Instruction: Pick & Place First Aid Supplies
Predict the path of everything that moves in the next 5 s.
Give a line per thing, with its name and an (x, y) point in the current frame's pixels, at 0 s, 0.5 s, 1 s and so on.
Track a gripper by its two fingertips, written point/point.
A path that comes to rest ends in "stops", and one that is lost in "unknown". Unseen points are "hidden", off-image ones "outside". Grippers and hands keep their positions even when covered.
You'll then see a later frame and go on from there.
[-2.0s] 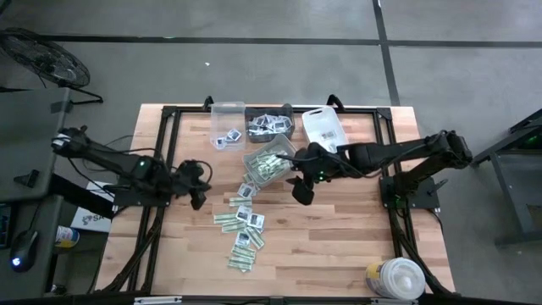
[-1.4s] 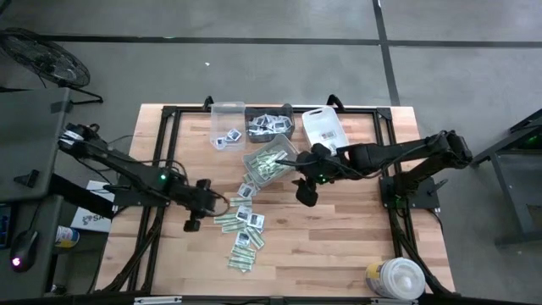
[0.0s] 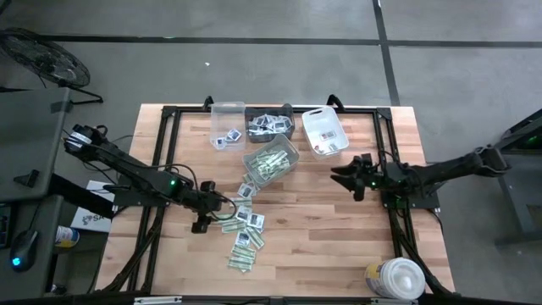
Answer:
green and white bandage packet: (225, 219) (225, 219) (225, 219) (226, 218) (230, 217) (233, 214) (237, 207) (242, 200) (252, 190) (269, 162) (274, 160)
robot's left gripper: (221, 207)/(218, 220) (221, 207)/(218, 220) (217, 207)/(213, 220) (218, 204)/(215, 216) (220, 206)/(218, 219) (217, 209)/(216, 217) (216, 213)/(215, 215) (215, 215)/(215, 215) (240, 191)/(240, 192) (259, 159)/(259, 159) (262, 163)/(262, 163)

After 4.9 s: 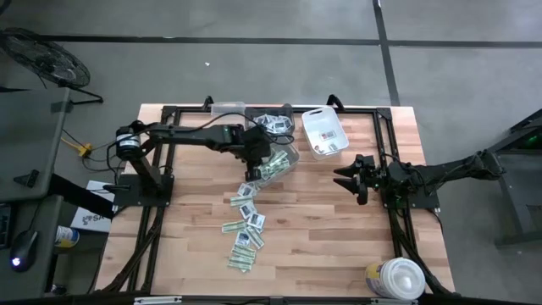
robot's left gripper: (262, 162)/(262, 162) (261, 161)/(261, 164) (242, 169)/(241, 173) (233, 185)/(232, 190) (231, 190)/(229, 200) (234, 188)/(233, 197) (231, 194)/(231, 203) (230, 195)/(230, 204) (236, 195)/(236, 204) (233, 194)/(233, 203) (230, 197)/(230, 200)

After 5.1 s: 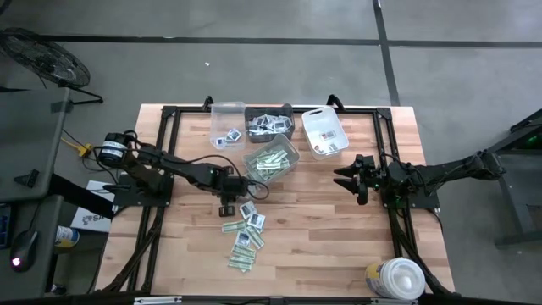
green and white bandage packet: (242, 194) (247, 181) (252, 169) (260, 155) (264, 157) stops
robot's left gripper: (230, 198)/(230, 199) (227, 204)/(227, 204) (248, 180)/(248, 180) (258, 159)/(258, 159) (260, 162)/(260, 162) (258, 158)/(259, 163) (245, 161)/(244, 167) (238, 178)/(236, 184) (240, 189)/(237, 194) (242, 187)/(236, 195) (246, 188)/(239, 197)

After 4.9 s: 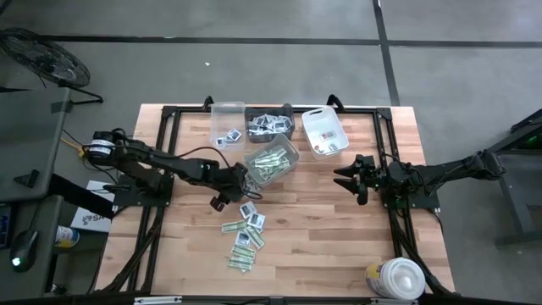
square alcohol wipe packet: (245, 190) (245, 190) (245, 190) (245, 190) (243, 191) (233, 196) (240, 178) (249, 155) (261, 130) (269, 125) (269, 126)
robot's left gripper: (246, 186)/(240, 196) (245, 187)/(239, 196) (245, 187)/(239, 196) (240, 192)/(236, 198) (237, 194)/(236, 195) (229, 194)/(228, 194) (239, 177)/(239, 177) (246, 153)/(246, 153) (256, 124)/(256, 124) (263, 122)/(263, 123) (261, 122)/(261, 130)

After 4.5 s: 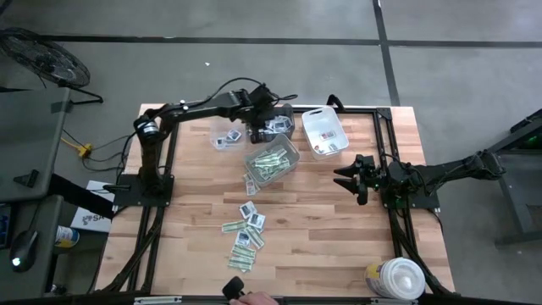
robot's left gripper: (263, 122)/(263, 123) (261, 122)/(261, 130) (244, 151)/(243, 159) (241, 175)/(240, 183) (246, 178)/(246, 185) (247, 176)/(247, 184) (248, 177)/(248, 185) (248, 177)/(249, 185) (248, 177)/(249, 185) (249, 182)/(249, 185) (248, 185)/(248, 185)

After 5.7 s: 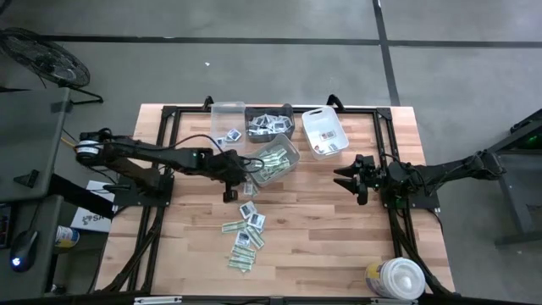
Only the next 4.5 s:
small ointment sachet: (248, 187) (255, 168) (258, 156) (261, 144) (264, 134) (264, 136) (265, 139) (269, 143) (305, 143) (323, 144)
robot's left gripper: (246, 180)/(246, 180) (255, 163)/(255, 163) (260, 147)/(260, 147) (257, 130)/(257, 130) (256, 127)/(256, 127) (257, 129)/(257, 129) (260, 134)/(260, 134) (261, 137)/(261, 137) (244, 113)/(251, 125) (225, 107)/(234, 121)
robot's right gripper: (334, 180)/(334, 172) (334, 179)/(334, 171) (335, 167)/(336, 163) (330, 149)/(333, 141) (280, 144)/(285, 134) (264, 139)/(271, 130) (268, 138)/(268, 138) (269, 138)/(269, 137) (306, 117)/(306, 117) (326, 124)/(326, 124)

